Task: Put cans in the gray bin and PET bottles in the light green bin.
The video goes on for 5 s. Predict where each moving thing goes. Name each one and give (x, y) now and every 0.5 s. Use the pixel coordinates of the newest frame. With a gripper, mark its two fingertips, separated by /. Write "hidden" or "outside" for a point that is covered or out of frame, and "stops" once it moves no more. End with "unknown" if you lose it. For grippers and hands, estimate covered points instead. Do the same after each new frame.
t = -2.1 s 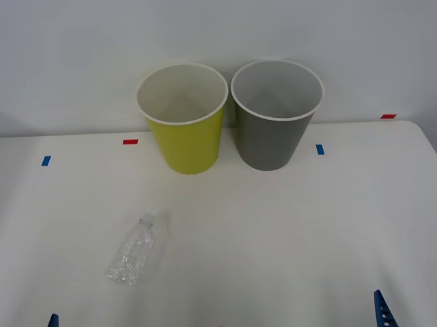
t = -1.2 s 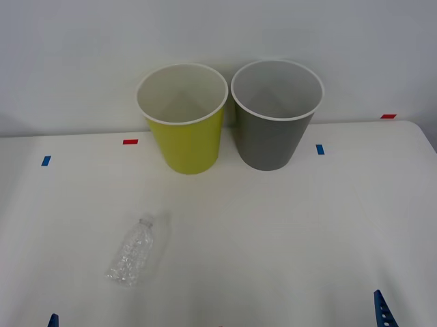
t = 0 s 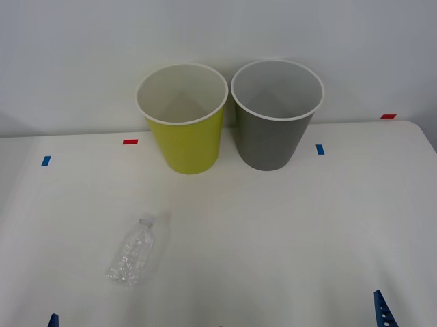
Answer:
robot's left gripper: (51, 318)/outside (51, 318)/outside (66, 315)/(5, 309) (84, 283)/(29, 272) (97, 260)/(49, 244) (100, 243)/(55, 227) (104, 233)/(61, 218) (105, 244)/(64, 226) (115, 247)/(74, 234) (131, 245)/(89, 235) (145, 245)/(103, 231)

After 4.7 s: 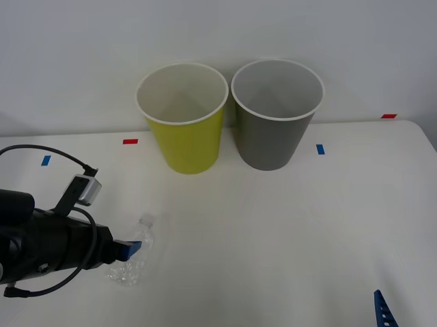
clear PET bottle: (132, 251) (132, 251) (132, 251) (132, 251) (132, 251) (132, 251) (132, 251) (132, 251) (133, 250) (135, 247) (136, 228)
robot's left gripper: (137, 245)/(95, 233) (152, 244)/(109, 232) (157, 246)/(115, 236) (162, 245)/(120, 238) (157, 253)/(117, 245) (154, 253)/(115, 245) (153, 256)/(113, 247) (156, 256)/(118, 246) (147, 248)/(133, 243) (144, 245)/(140, 244) (145, 227)/(142, 226)

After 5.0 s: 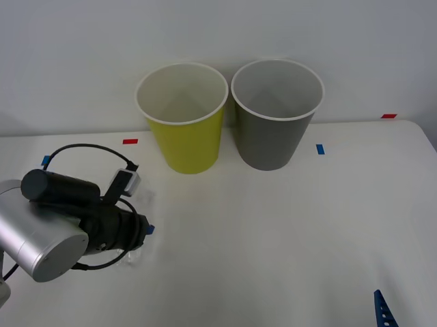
clear PET bottle: (136, 228) (130, 206) (124, 189) (103, 164) (102, 120) (114, 71) (132, 31) (159, 25) (176, 26) (183, 28) (184, 29)
robot's left gripper: (145, 227)/(142, 226) (141, 212)/(137, 211) (137, 186)/(133, 185) (122, 165)/(118, 164) (105, 109)/(101, 107) (105, 46)/(100, 44) (146, 28)/(141, 26) (168, 21)/(163, 19) (191, 24)/(187, 23) (192, 26)/(188, 24) (194, 28)/(190, 27)

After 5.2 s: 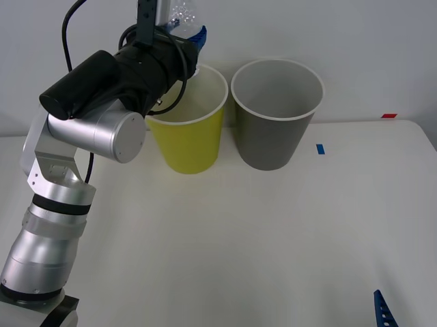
clear PET bottle: (184, 29) (188, 99) (190, 140) stops
robot's left gripper: (200, 30)/(183, 25) (213, 34)/(166, 21) (214, 34)/(167, 22) (217, 28)/(167, 13) (167, 38)/(108, 24) (90, 62)/(24, 55) (46, 105)/outside (32, 133)/outside (31, 156)/outside (52, 214)/outside (54, 262)/outside

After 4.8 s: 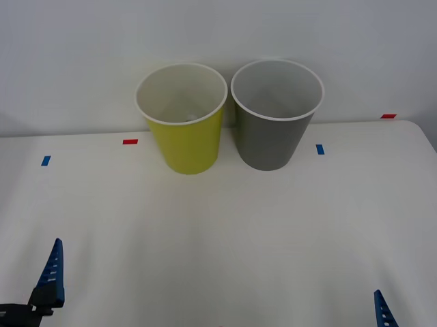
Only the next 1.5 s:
robot's left gripper: (56, 244)/outside (55, 290)/outside (56, 303)/outside (56, 303)/outside

